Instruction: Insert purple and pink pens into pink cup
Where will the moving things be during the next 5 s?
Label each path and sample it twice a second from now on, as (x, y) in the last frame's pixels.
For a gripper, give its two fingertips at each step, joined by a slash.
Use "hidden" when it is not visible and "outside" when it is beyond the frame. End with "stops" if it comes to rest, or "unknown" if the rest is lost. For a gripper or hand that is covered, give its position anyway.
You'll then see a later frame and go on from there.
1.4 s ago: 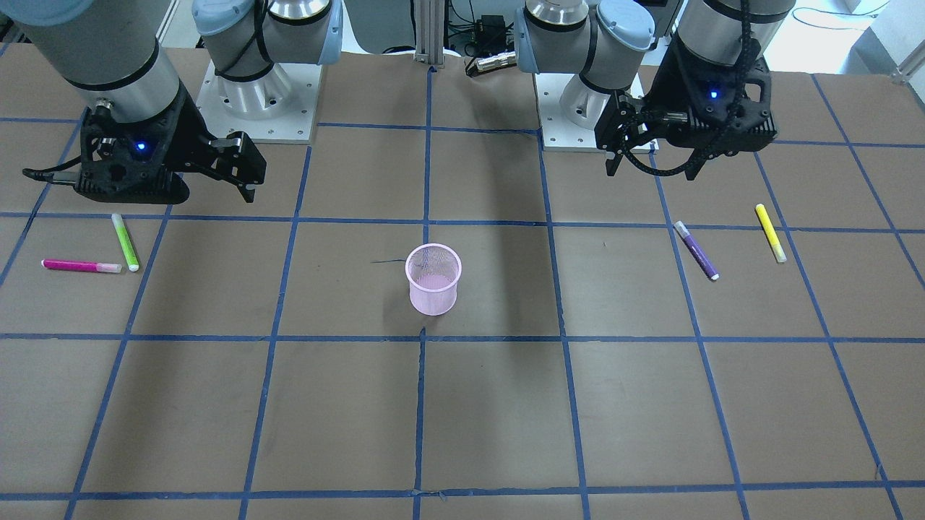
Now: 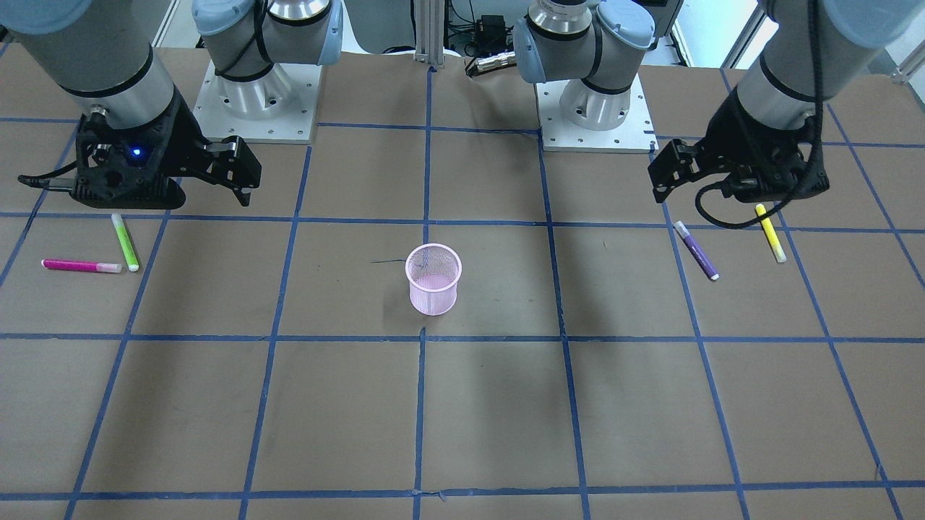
purple pen: (697, 250) (697, 250) (697, 250) (697, 250) (697, 250) (697, 250) (697, 250) (697, 250) (700, 248) (710, 244) (716, 239)
robot's left gripper: (718, 192)/(657, 196) (753, 227)/(708, 238) (753, 247)/(715, 257) (742, 256)/(708, 265) (738, 260)/(705, 269) (728, 261)/(700, 269) (725, 264)/(698, 271) (719, 267)/(697, 273) (711, 269)/(703, 272) (719, 269)/(711, 271) (736, 261)/(727, 263)
robot's right gripper: (243, 200)/(168, 198) (184, 200)/(105, 211) (86, 195)/(13, 228) (26, 205)/outside (14, 227)/outside (28, 241)/(1, 289) (49, 245)/(27, 290) (58, 242)/(38, 284) (65, 241)/(47, 281) (58, 256)/(52, 270) (20, 270)/(15, 279)

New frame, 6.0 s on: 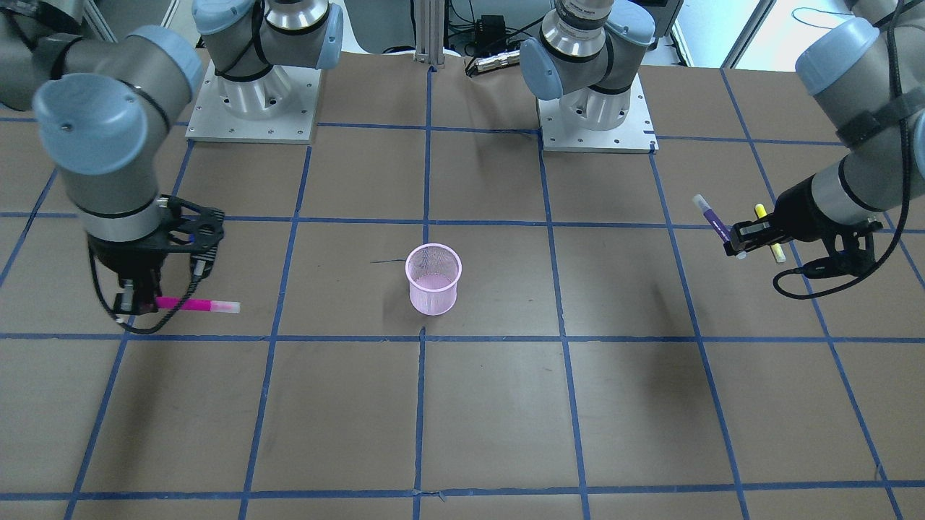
pink pen: (195, 305) (304, 277) (379, 259) (392, 256) (403, 256) (417, 266) (428, 271) stops
purple pen: (720, 227) (700, 221) (688, 218) (688, 219) (689, 220) (692, 223) (674, 228) (639, 235) (582, 238) (512, 237) (465, 246)
robot's left gripper: (731, 246)/(720, 247) (707, 240)/(694, 241) (705, 240)/(693, 240) (705, 240)/(693, 241) (707, 242)/(694, 243) (709, 245)/(697, 246) (709, 245)/(697, 246) (675, 252)/(662, 253) (582, 272)/(567, 272) (494, 250)/(478, 249) (470, 261)/(455, 261)
robot's right gripper: (203, 290)/(200, 300) (314, 260)/(311, 269) (356, 247)/(354, 255) (371, 243)/(371, 251) (378, 248)/(377, 256) (380, 251)/(380, 260) (385, 234)/(383, 273) (323, 249)/(285, 289) (260, 239)/(185, 258) (265, 232)/(195, 233) (295, 222)/(230, 222)

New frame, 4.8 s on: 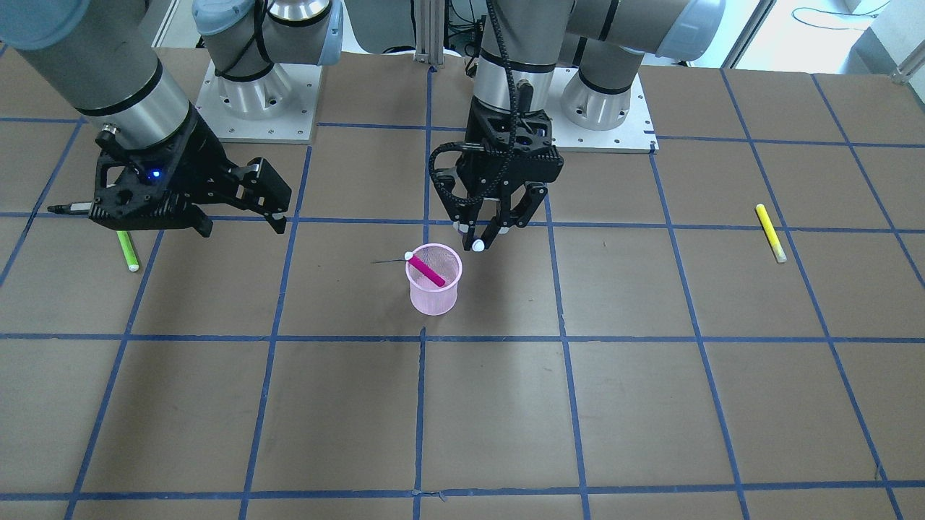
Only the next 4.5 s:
purple pen: (471, 237) (457, 259) (447, 272) (439, 279) stops
robot's left gripper: (476, 252)/(461, 251) (468, 273)/(454, 273) (455, 276)/(441, 276) (452, 280)/(438, 280) (457, 280)/(430, 280) (473, 271)/(415, 272) (520, 248)/(455, 247) (631, 212)/(561, 208) (666, 194)/(594, 188) (667, 189)/(595, 183)
robot's right gripper: (289, 225)/(223, 227) (285, 212)/(219, 210) (255, 197)/(186, 188) (223, 182)/(150, 167) (237, 175)/(166, 162) stops

